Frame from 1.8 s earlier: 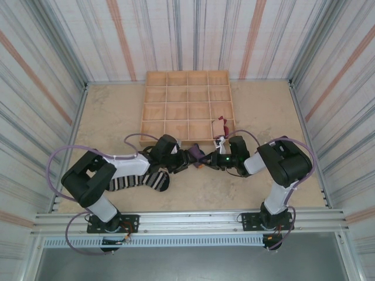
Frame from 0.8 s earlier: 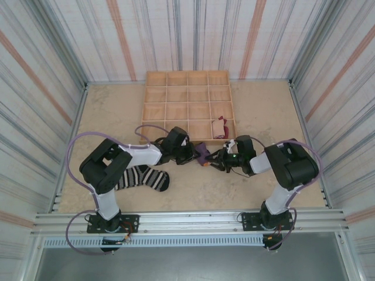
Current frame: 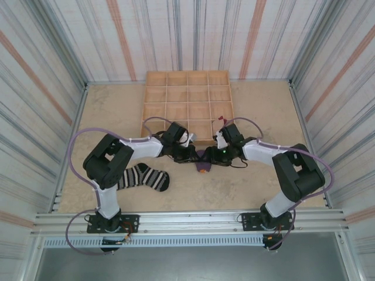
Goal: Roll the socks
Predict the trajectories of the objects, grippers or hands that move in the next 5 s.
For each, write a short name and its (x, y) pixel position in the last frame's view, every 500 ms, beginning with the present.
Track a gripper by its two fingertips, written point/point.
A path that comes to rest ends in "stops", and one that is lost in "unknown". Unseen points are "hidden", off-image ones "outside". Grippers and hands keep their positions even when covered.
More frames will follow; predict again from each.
purple sock roll: (203, 160) (202, 160) (200, 147) (199, 135) (197, 129) stops
black and white striped socks: (138, 179) (138, 179) (138, 179) (138, 179) (139, 178) (148, 174) (165, 166) (172, 162) (173, 162) (177, 164) (181, 168)
robot's left gripper: (198, 161)/(200, 161) (197, 161)/(199, 161) (184, 157)/(196, 156) (159, 164)/(173, 161) (151, 181)/(164, 178) (161, 180)/(172, 175) (181, 169)/(192, 164) (186, 156)/(197, 151) (162, 164)/(173, 161) (164, 176)/(175, 173) (180, 186)/(192, 182)
robot's right gripper: (201, 160)/(212, 162) (203, 161)/(203, 161) (205, 156)/(206, 156) (203, 129)/(205, 130) (196, 130)/(198, 131) (191, 129)/(201, 132) (196, 122)/(212, 125) (203, 145)/(222, 145) (200, 164)/(219, 162) (203, 168)/(223, 168) (204, 175)/(224, 173)

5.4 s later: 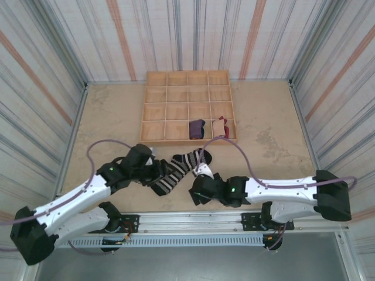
black and white striped socks: (181, 169) (181, 169) (181, 169) (181, 169) (181, 169) (186, 167) (192, 164) (199, 162) (203, 162) (206, 162) (208, 162)
robot's left gripper: (163, 177)/(175, 171) (145, 193)/(155, 186) (153, 193)/(159, 188) (155, 191)/(159, 187) (154, 191)/(158, 187) (153, 188)/(157, 183) (158, 181)/(163, 176) (163, 179)/(167, 175) (166, 180)/(171, 177) (173, 178)/(178, 175) (179, 175)/(184, 173)
robot's right gripper: (191, 191)/(209, 180) (174, 200)/(185, 184) (171, 202)/(176, 190) (164, 201)/(166, 191) (162, 193)/(164, 186) (163, 190)/(163, 189) (175, 184)/(176, 183) (181, 181)/(182, 181) (184, 180)/(184, 180) (187, 179)/(187, 179) (188, 179)/(188, 179)

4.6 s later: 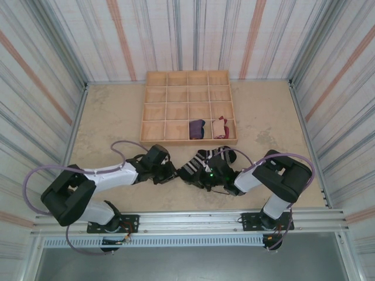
black and white striped socks: (206, 162) (208, 162) (209, 164) (207, 166) (206, 167) (206, 167) (210, 167) (214, 167) (217, 170) stops
robot's left gripper: (174, 177)/(179, 174) (180, 174)/(184, 173) (181, 173)/(182, 173) (178, 178)/(179, 178) (179, 179)/(180, 179) (175, 180)/(181, 177) (169, 178)/(178, 173) (171, 179)/(180, 175) (179, 173)/(188, 170) (198, 153)/(207, 155) (206, 161)/(213, 162)
robot's right gripper: (187, 179)/(187, 179) (188, 178)/(188, 179) (187, 174)/(193, 178) (185, 191)/(197, 182) (182, 190)/(189, 180) (186, 185)/(186, 184) (190, 185)/(190, 185) (195, 181)/(195, 181) (198, 182)/(199, 182) stops

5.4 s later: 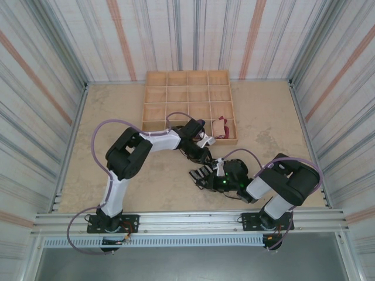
black and white striped socks: (218, 171) (214, 170) (211, 169) (206, 167) (206, 166) (206, 166) (205, 166) (203, 165) (201, 165) stops
robot's left gripper: (210, 165)/(213, 165) (208, 165)/(208, 165) (200, 163)/(200, 163) (186, 158)/(194, 156) (184, 173)/(193, 171) (183, 182)/(191, 178) (187, 179)/(187, 179) (181, 177)/(182, 177) (181, 179)/(182, 179) (179, 180)/(180, 180) (171, 180)/(182, 175)
robot's right gripper: (197, 183)/(198, 183) (201, 184)/(201, 185) (200, 186)/(200, 186) (195, 185)/(195, 185) (195, 184)/(195, 184) (195, 184)/(195, 184) (195, 184)/(195, 184) (196, 179)/(206, 179) (191, 191)/(202, 180) (183, 191)/(189, 181) (188, 183)/(189, 183)

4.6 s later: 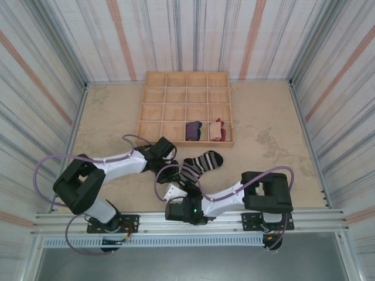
robot's left gripper: (179, 180)/(180, 180) (171, 178)/(182, 173) (169, 179)/(180, 174) (171, 179)/(180, 174) (173, 172)/(181, 168) (179, 166)/(186, 163) (185, 162)/(187, 161) (180, 170)/(181, 169) (177, 174)/(178, 173) stops
robot's right gripper: (183, 190)/(188, 181) (188, 183)/(189, 182) (188, 179)/(189, 179) (188, 176)/(188, 176) (188, 169)/(188, 170) (188, 167)/(189, 167) (189, 166)/(190, 166) (187, 167)/(197, 165) (179, 186)/(189, 176) (175, 183)/(182, 175) (180, 179)/(180, 179)

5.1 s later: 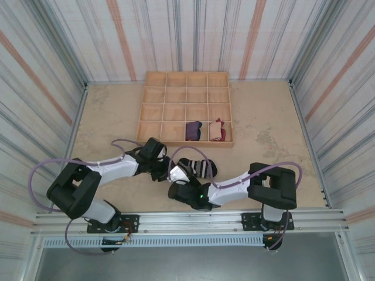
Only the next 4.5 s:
robot's left gripper: (172, 177)/(179, 172) (162, 179)/(172, 171) (165, 176)/(174, 169) (173, 171)/(181, 167) (177, 167)/(179, 166) (174, 170)/(176, 169) (175, 172)/(176, 171) (173, 171)/(177, 168) (168, 166)/(178, 161) (171, 168)/(180, 163)
robot's right gripper: (181, 178)/(181, 178) (182, 175)/(182, 175) (184, 173)/(185, 172) (183, 173)/(184, 173) (183, 171)/(185, 172) (180, 175)/(193, 169) (178, 185)/(187, 175) (183, 179)/(184, 178) (190, 178)/(190, 178) (195, 175)/(195, 175)

